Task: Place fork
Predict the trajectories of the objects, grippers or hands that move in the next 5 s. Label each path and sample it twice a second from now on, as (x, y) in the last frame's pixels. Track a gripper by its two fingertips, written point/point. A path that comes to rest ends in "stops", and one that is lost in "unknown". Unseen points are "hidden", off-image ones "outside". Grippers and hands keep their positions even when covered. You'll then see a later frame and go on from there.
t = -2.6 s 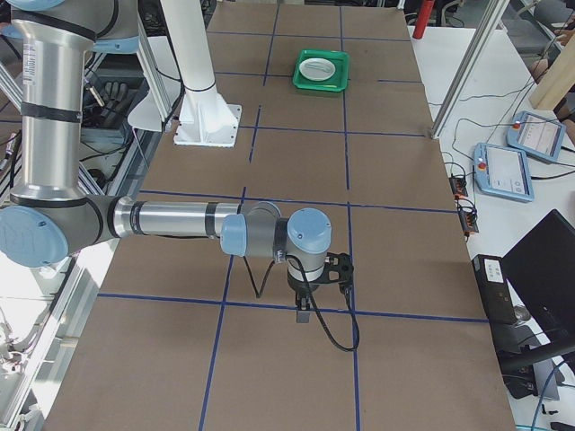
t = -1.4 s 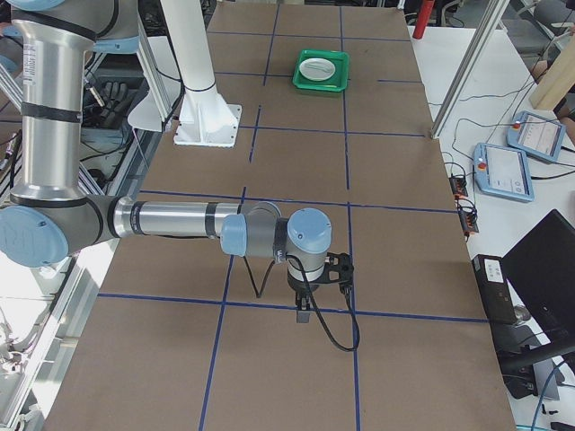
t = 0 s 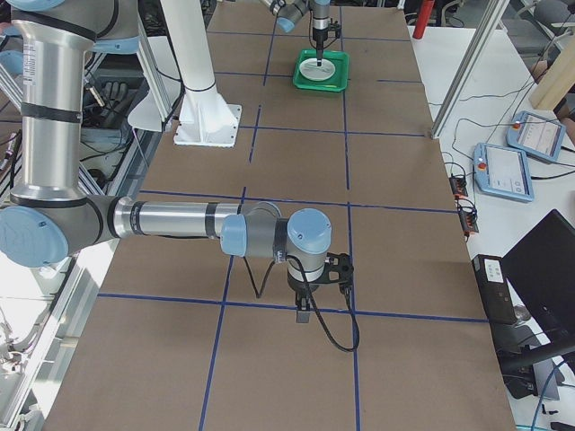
pale plastic fork: (317, 69) (317, 69) (317, 69) (317, 69) (317, 68) (317, 66) (319, 60) (322, 54) stops
robot's left gripper: (318, 61)/(318, 69) (319, 67)/(318, 75) (319, 69)/(318, 75) (319, 70)/(318, 75) (318, 72)/(318, 75) (318, 72)/(318, 73) (319, 64)/(318, 65) (324, 57)/(323, 59) (324, 56)/(323, 58) (326, 50)/(324, 57) (334, 35)/(331, 43)

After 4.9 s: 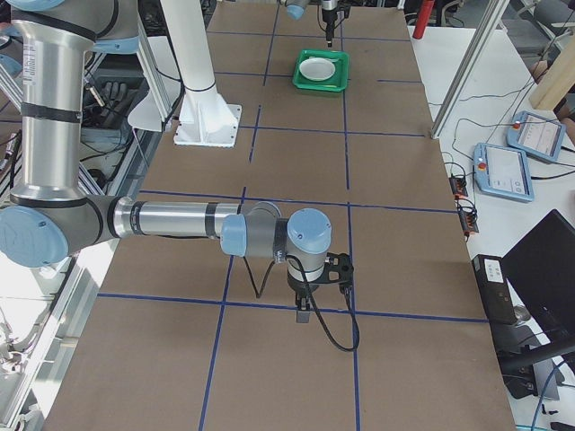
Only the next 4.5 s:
robot's left gripper: (331, 41)/(329, 49) (341, 17)/(335, 26) outside/(329, 3) outside/(318, 2) stops

